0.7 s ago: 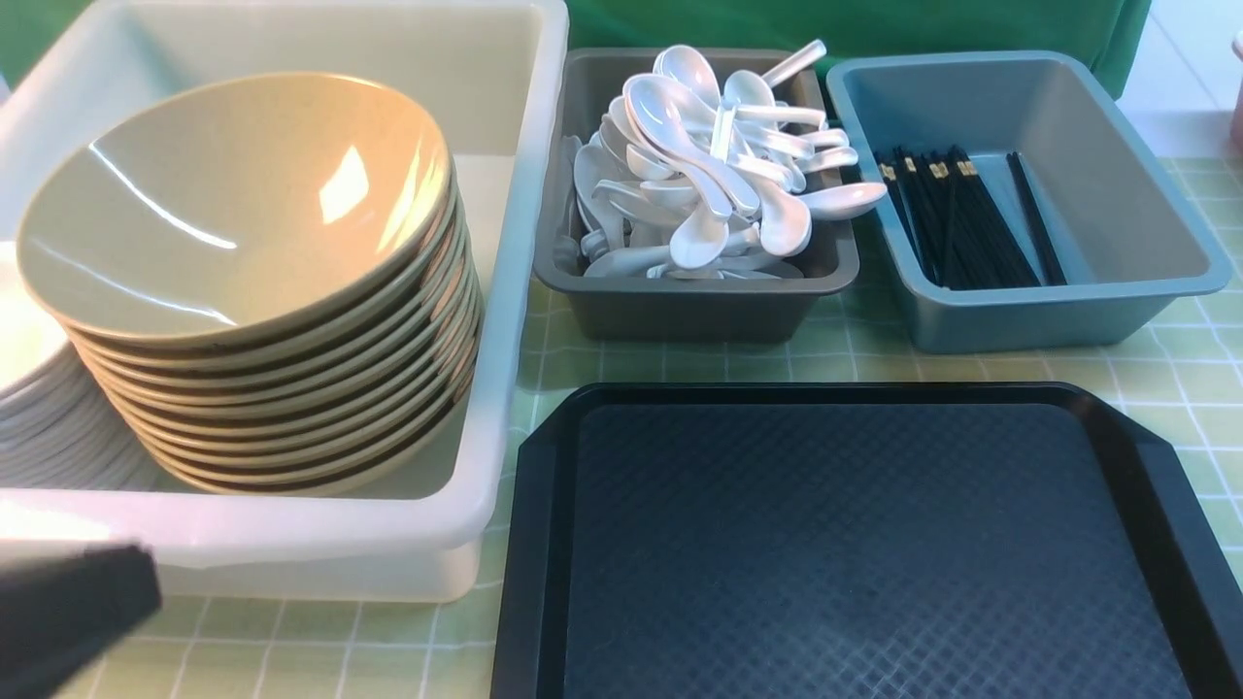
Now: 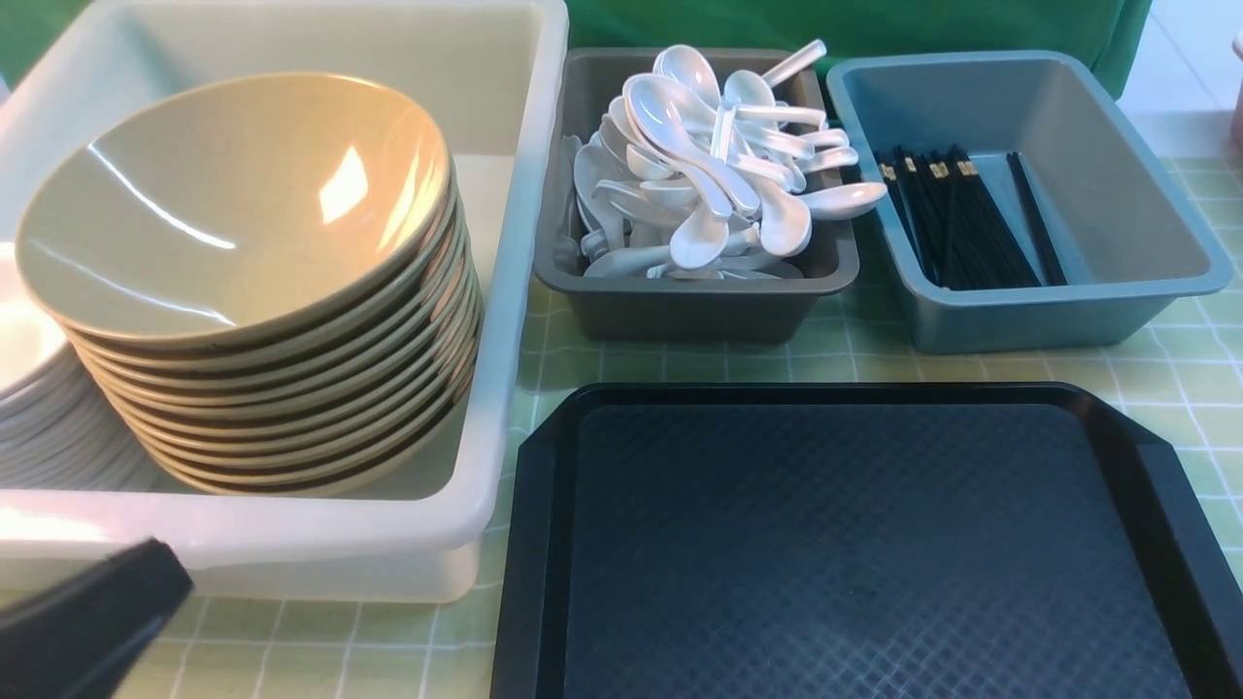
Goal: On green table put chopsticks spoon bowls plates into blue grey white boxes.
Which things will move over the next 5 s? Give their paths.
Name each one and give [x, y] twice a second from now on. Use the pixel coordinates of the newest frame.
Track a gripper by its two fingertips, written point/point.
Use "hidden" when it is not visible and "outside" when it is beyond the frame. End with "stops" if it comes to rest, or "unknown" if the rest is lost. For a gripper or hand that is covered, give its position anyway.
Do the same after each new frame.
robot's left gripper: [165, 567]/[165, 567] [234, 659]/[234, 659] [47, 578]/[47, 578] [76, 626]/[76, 626] stops

